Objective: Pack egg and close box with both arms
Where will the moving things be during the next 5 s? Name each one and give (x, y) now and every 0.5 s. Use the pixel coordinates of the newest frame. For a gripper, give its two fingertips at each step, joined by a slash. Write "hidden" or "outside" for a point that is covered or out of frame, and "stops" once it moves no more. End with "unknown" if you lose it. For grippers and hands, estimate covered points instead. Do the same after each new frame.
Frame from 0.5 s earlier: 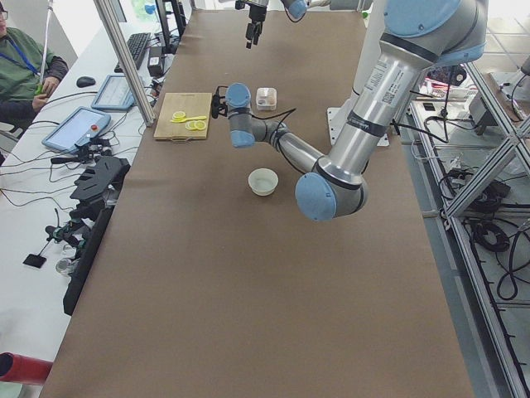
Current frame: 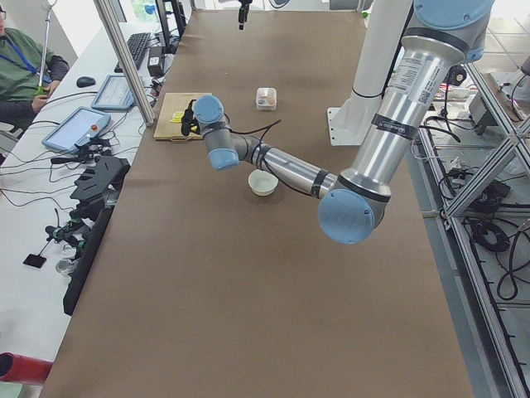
robot's left gripper: (212, 154)/(218, 132) (186, 189)/(197, 166) (177, 241)/(194, 217) (209, 290)/(221, 262) (219, 300)/(229, 271) (219, 297)/(228, 268) (224, 299)/(234, 270) (225, 299)/(235, 270) (227, 298)/(237, 270) stops
robot's right gripper: (242, 28)/(245, 20) (246, 10)/(246, 1) (258, 5)/outside (270, 8)/outside stops

